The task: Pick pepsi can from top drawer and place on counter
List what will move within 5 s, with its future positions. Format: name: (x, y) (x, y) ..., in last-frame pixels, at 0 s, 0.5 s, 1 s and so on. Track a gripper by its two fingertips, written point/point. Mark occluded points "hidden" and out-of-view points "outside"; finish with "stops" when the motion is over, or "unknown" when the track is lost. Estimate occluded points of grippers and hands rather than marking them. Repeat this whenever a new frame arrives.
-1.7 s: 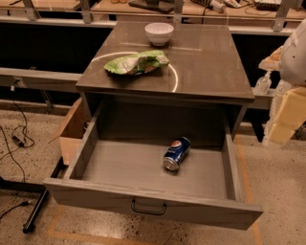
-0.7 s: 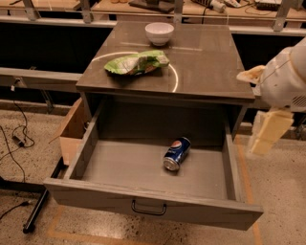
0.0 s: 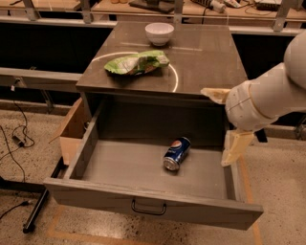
blue pepsi can: (177, 154) (177, 154) (177, 154) (177, 154) (177, 154) (177, 154) (177, 154) (177, 154) (177, 154) (177, 154) (183, 153)
robot gripper: (201, 91)/(224, 165) (198, 89)/(224, 163) (192, 95)/(220, 163) (183, 104)/(215, 164) (177, 111)/(212, 163) (171, 118)/(210, 162) (164, 128)/(208, 164) (158, 136)/(205, 166) (153, 139)/(200, 166) (159, 145)/(188, 164) (169, 147)/(191, 164)

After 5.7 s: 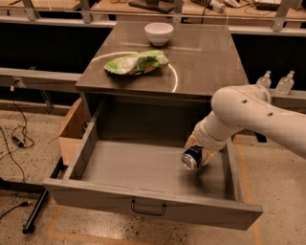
blue pepsi can: (197, 153) (213, 138) (229, 123) (242, 101) (243, 81) (235, 70) (231, 54) (223, 40) (213, 39) (201, 44) (189, 49)
robot gripper: (185, 147)/(203, 165) (202, 129)/(217, 151) (219, 111)/(231, 136) (233, 88)/(243, 116) (235, 68)/(248, 94) (225, 60)/(239, 83) (221, 44)/(235, 67) (214, 29)/(227, 53) (204, 28)/(216, 51) (191, 34)/(204, 55) (179, 40)/(191, 59)

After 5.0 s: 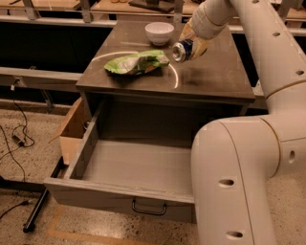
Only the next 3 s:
blue pepsi can: (189, 49) (188, 56) (187, 56) (188, 61) (186, 62) stops
robot gripper: (179, 40)/(191, 59) (178, 47)/(190, 65) (177, 47)/(188, 67) (178, 46)/(193, 72) (177, 34)/(204, 82) (180, 33)/(206, 80) (184, 30)/(210, 78)

